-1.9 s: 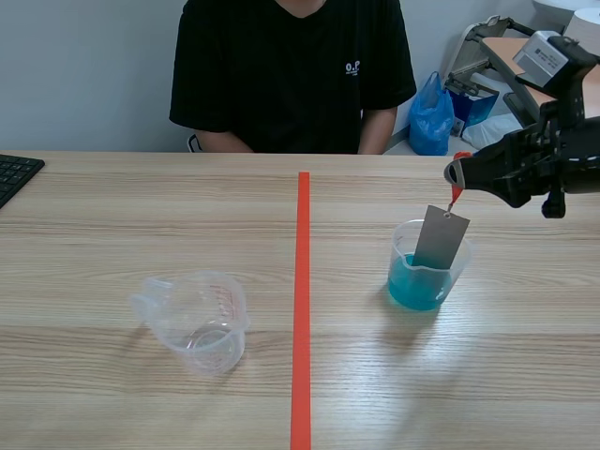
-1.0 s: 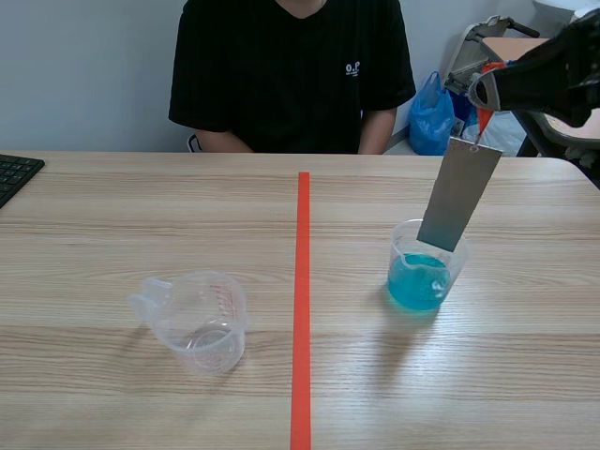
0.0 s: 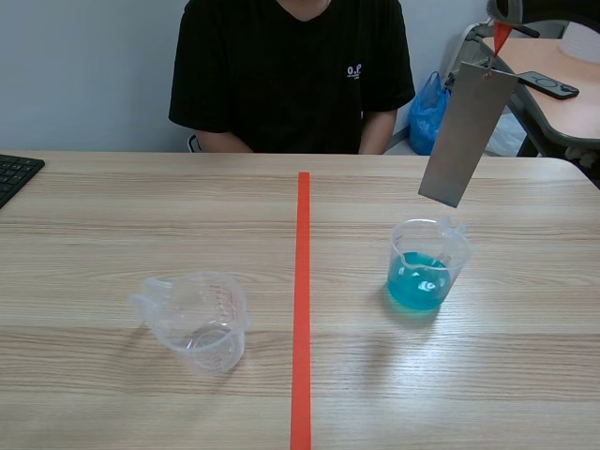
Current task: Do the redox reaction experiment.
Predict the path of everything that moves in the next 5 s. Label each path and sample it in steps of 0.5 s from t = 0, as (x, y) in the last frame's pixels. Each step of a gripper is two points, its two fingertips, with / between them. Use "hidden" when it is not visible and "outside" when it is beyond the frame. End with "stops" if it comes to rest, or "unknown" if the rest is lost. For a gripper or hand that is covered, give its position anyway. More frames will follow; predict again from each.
robot's left gripper: outside outside (104, 196)/(104, 196) (250, 146)/(250, 146) (367, 160)/(367, 160) (386, 170)/(386, 170) (386, 169)/(386, 169) (386, 169)/(386, 169) (377, 168)/(377, 168) (228, 152)/(228, 152) (21, 230)/(21, 230)

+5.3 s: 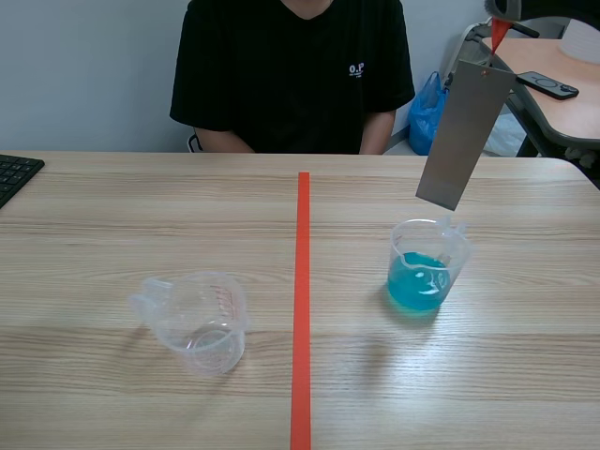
metal plate with red tag: (465, 129) (465, 129) (466, 129) (440, 141) (341, 132) (236, 165) (185, 211) (187, 217) (176, 225) (177, 248) (200, 281)
robot's right gripper: (498, 0)/outside (498, 0)/outside (498, 1)/(499, 1) (456, 15)/(457, 14) outside (207, 49)/(209, 48) (146, 94)/(148, 93) (151, 106)/(153, 105) (142, 105)/(144, 104) (140, 145)/(142, 144) (178, 197)/(180, 196)

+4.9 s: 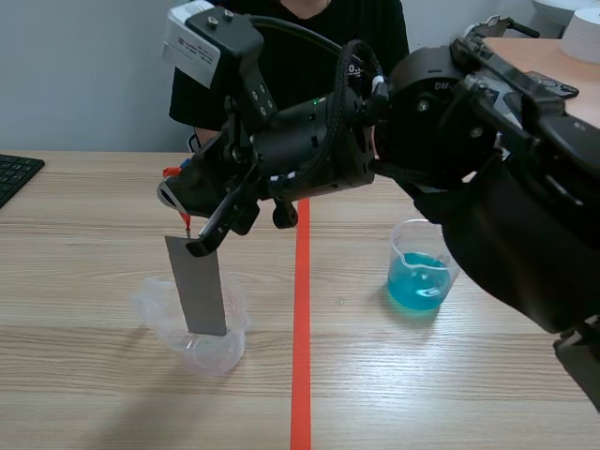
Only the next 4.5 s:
metal plate with red tag: (198, 278) (210, 290) (180, 321) (183, 341) stops
robot's right gripper: (167, 192)/(169, 191) (185, 212)/(187, 210) (126, 256)/(184, 190) (72, 259)/(144, 196) (234, 236)/(286, 175) (384, 250)/(430, 179) (432, 272)/(496, 189) (414, 299)/(486, 208) (417, 306)/(488, 214) (420, 314)/(490, 221)

